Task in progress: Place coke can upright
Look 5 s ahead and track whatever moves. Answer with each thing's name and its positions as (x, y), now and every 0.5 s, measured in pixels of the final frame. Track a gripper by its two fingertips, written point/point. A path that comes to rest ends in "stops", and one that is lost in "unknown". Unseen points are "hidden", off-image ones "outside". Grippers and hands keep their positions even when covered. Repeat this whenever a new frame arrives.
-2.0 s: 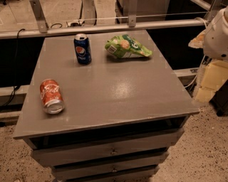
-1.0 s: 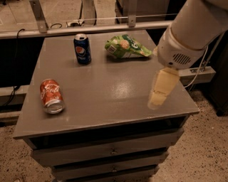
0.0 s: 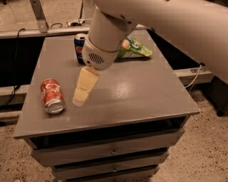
red coke can: (52, 96) (52, 96) (52, 96) (52, 96) (52, 96) (53, 96) (56, 94) (57, 81) (56, 65) (55, 56) (49, 57)
robot gripper: (77, 104)/(93, 58) (54, 105)/(80, 67) (38, 106)/(78, 75) (34, 104)/(75, 76) (29, 102)/(72, 78) (31, 99)/(69, 80) (44, 95)/(64, 85) (43, 79)/(63, 69) (38, 59)/(58, 50) (37, 47)/(54, 37) (32, 44)/(48, 33)

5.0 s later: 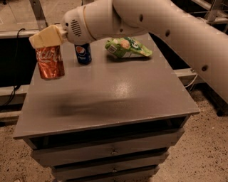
red coke can: (49, 57) (57, 60) (57, 58) (58, 58) (62, 58) (65, 64) (67, 69) (69, 71) (69, 74) (69, 77) (69, 77)
robot gripper: (32, 44)/(48, 33) (41, 47)/(52, 36) (41, 46)/(53, 33) (42, 47)/(54, 33) (48, 51)/(56, 34) (53, 59)/(59, 41) (56, 65)/(62, 47) (57, 68)/(62, 50) (59, 72)/(63, 53) (65, 74)/(71, 50) (83, 71)/(92, 34)

